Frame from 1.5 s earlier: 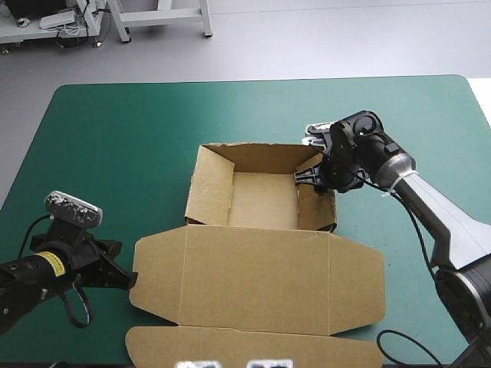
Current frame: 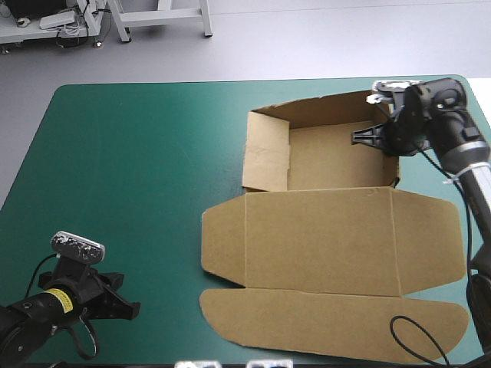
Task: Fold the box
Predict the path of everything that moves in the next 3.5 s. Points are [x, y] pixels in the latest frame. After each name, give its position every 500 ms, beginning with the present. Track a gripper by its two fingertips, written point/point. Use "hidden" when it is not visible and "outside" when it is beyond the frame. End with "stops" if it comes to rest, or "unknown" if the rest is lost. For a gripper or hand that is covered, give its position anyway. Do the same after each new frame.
brown cardboard box: [331, 230] [368, 231] [404, 231] [419, 232] [422, 234] stops
left gripper: [139, 308]/[124, 277] [139, 308]/[124, 277] [139, 308]/[124, 277] [136, 307]/[121, 273] [132, 305]/[116, 266] [126, 307]/[109, 262] [123, 326]/[108, 277] [126, 334]/[112, 284]
right gripper: [383, 152]/[389, 152] outside outside outside outside [443, 200]/[489, 206] [418, 270]/[482, 278] [410, 296]/[479, 306]

